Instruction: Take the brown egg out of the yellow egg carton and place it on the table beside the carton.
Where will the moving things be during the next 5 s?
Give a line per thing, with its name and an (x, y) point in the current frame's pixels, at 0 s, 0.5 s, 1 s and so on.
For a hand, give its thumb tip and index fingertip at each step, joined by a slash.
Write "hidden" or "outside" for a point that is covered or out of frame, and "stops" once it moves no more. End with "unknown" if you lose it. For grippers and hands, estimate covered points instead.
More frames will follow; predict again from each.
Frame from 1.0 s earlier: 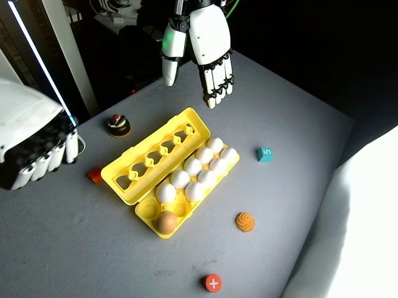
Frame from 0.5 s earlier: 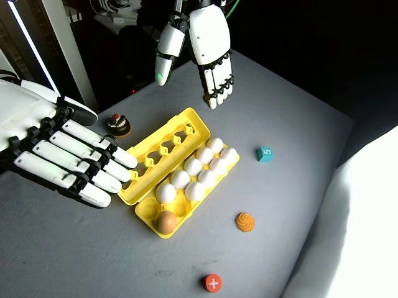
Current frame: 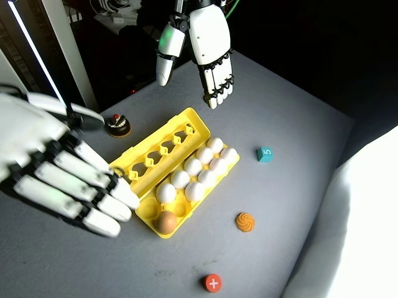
left robot hand: (101, 122)/(128, 189) (127, 190)/(172, 222) (149, 212)/(192, 226) (153, 219)/(189, 226) (154, 221)/(184, 225) (155, 222)/(178, 224) (155, 222)/(178, 224) (158, 230)/(185, 233) (148, 235)/(174, 239) (138, 241)/(162, 246) (134, 243)/(158, 248)

